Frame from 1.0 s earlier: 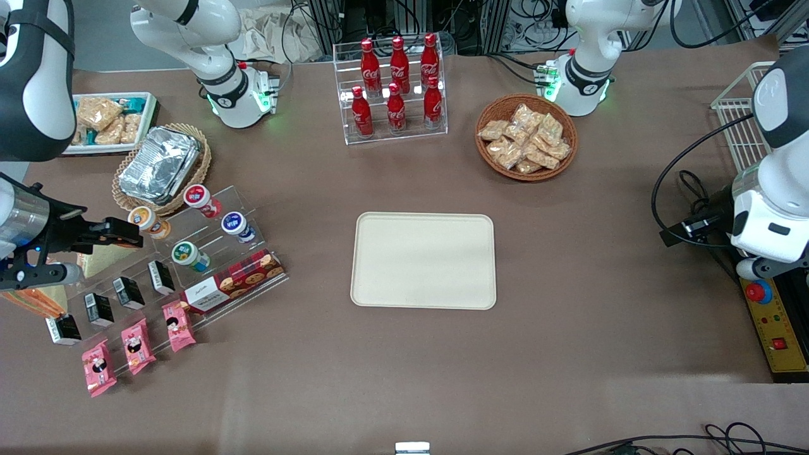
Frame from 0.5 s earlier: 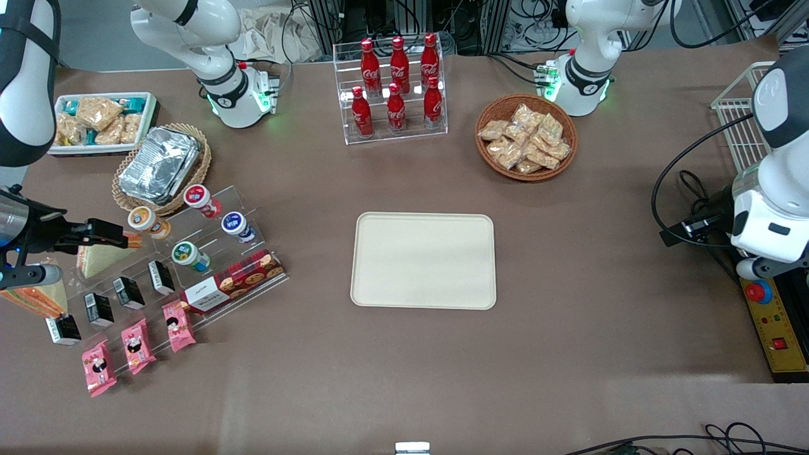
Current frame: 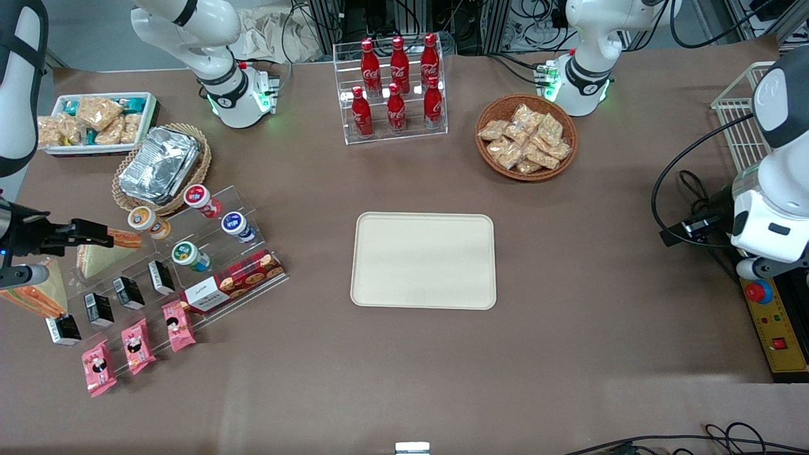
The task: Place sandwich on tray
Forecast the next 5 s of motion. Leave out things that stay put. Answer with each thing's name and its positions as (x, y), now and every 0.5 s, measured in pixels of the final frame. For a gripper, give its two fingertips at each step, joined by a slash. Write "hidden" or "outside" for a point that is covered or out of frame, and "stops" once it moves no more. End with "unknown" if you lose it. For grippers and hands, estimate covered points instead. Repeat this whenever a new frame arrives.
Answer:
wrapped triangular sandwich: (38, 291) (38, 291) (38, 291) (38, 291) (38, 291) (38, 291) (38, 291) (43, 284) (54, 273) (140, 267) (275, 263)
gripper: (67, 250)/(112, 243) (38, 271)/(85, 256) (9, 296)/(57, 272) outside/(25, 282) outside/(27, 278) outside/(39, 277) (15, 297)/(54, 277) (25, 289)/(40, 280) (27, 278)/(36, 272) (121, 268)/(128, 261) (265, 256)/(268, 249)

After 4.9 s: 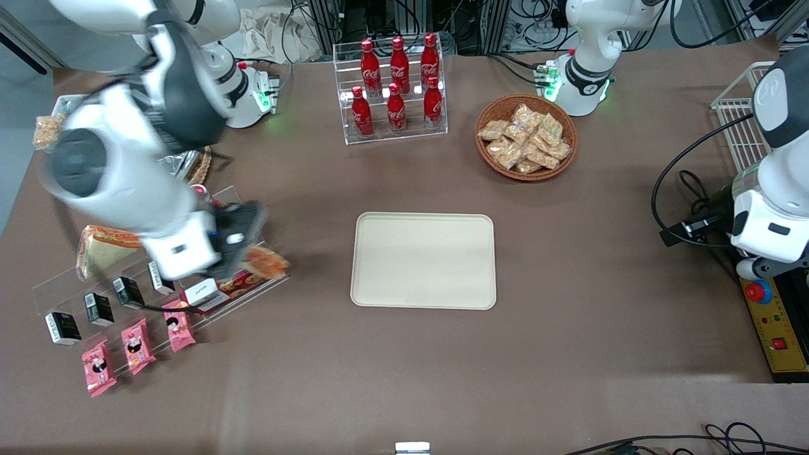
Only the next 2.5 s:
wrapped triangular sandwich: (259, 262) (370, 269) (378, 279) (386, 289) stops
gripper: (245, 257)/(249, 249) (353, 266)/(354, 259) (389, 277)/(390, 271) (390, 288)/(391, 280) (382, 302)/(390, 270) (287, 300)/(308, 263)

